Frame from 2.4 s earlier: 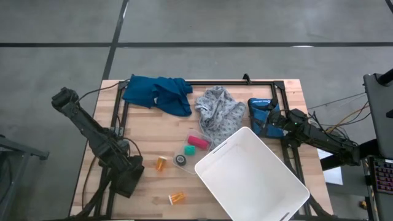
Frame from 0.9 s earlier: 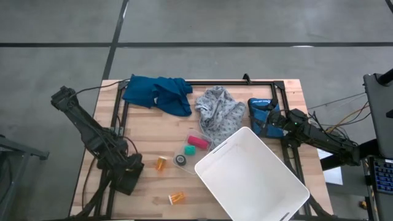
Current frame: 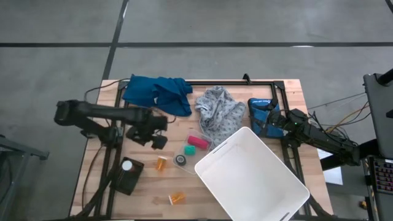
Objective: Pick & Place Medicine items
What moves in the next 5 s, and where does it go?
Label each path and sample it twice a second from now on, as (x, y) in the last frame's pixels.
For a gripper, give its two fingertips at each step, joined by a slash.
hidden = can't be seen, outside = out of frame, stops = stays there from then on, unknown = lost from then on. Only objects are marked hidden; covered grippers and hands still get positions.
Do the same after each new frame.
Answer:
robot's left gripper: (145, 145)/(155, 149) (159, 140)/(168, 147) (160, 140)/(169, 148) (159, 146)/(168, 154) (159, 148)/(168, 155) (157, 151)/(166, 157) (157, 150)/(166, 157) (159, 146)/(168, 152) (154, 149)/(163, 155) (148, 151)/(158, 157) (144, 153)/(155, 158)

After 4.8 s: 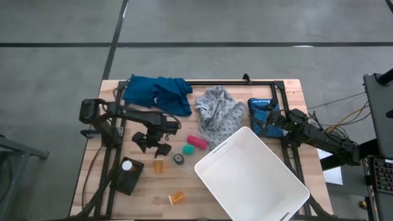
robot's left gripper: (145, 153)/(155, 158) (150, 150)/(161, 154) (153, 154)/(164, 157) (151, 157)/(162, 160) (152, 158)/(163, 161) (152, 156)/(163, 158) (152, 156)/(162, 159) (149, 156)/(160, 159) (154, 150)/(165, 152) (150, 159)/(161, 157) (150, 160)/(161, 158)

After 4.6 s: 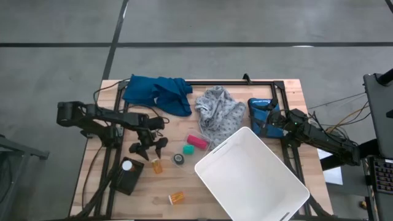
orange pill bottle with white cap: (157, 166) (157, 166) (157, 166) (157, 166) (157, 166) (158, 166) (158, 166) (157, 162) (155, 157) (146, 163) (136, 176)
robot's left gripper: (149, 161)/(160, 159) (150, 159)/(161, 157) (149, 161)/(160, 158) (150, 163)/(161, 161) (151, 163)/(161, 161) (152, 162)/(161, 161) (152, 162)/(160, 161) (153, 161)/(161, 159) (151, 149)/(160, 149) (142, 154)/(151, 156) (128, 170)/(137, 171)

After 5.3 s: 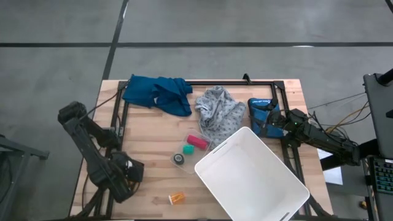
orange pill bottle with white cap: (131, 182) hidden hidden hidden hidden hidden hidden hidden (123, 179) stops
robot's left gripper: (122, 172)/(132, 173) (118, 178)/(129, 177) (118, 176)/(129, 176) (119, 176)/(129, 175) (119, 176)/(129, 176) (118, 176)/(130, 176) (121, 177)/(134, 178) (134, 171)/(146, 175) (162, 175)/(170, 186) (170, 193)/(173, 208) (169, 196)/(170, 211)

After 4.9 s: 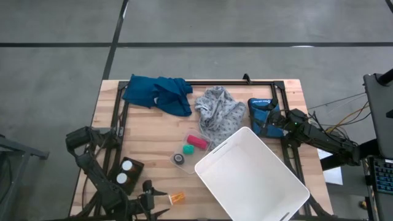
robot's left gripper: (168, 195)/(170, 210) (170, 196)/(171, 211) (169, 191)/(172, 204) (170, 191)/(172, 206) (170, 192)/(173, 206) (171, 190)/(174, 205) (171, 190)/(174, 205) (172, 192)/(174, 203) (172, 193)/(174, 204) (167, 193)/(168, 204) (146, 190)/(152, 197)

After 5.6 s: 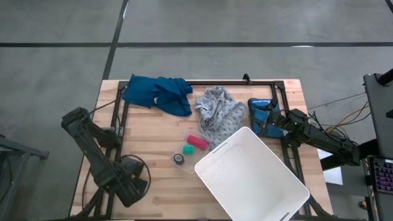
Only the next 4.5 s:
robot's left gripper: (122, 182)/(132, 186) (117, 185)/(127, 190) (121, 186)/(129, 192) (124, 183)/(132, 189) (123, 183)/(131, 188) (123, 182)/(133, 188) (121, 183)/(131, 189) (123, 181)/(133, 186) (139, 169)/(147, 176) (169, 146)/(173, 158)

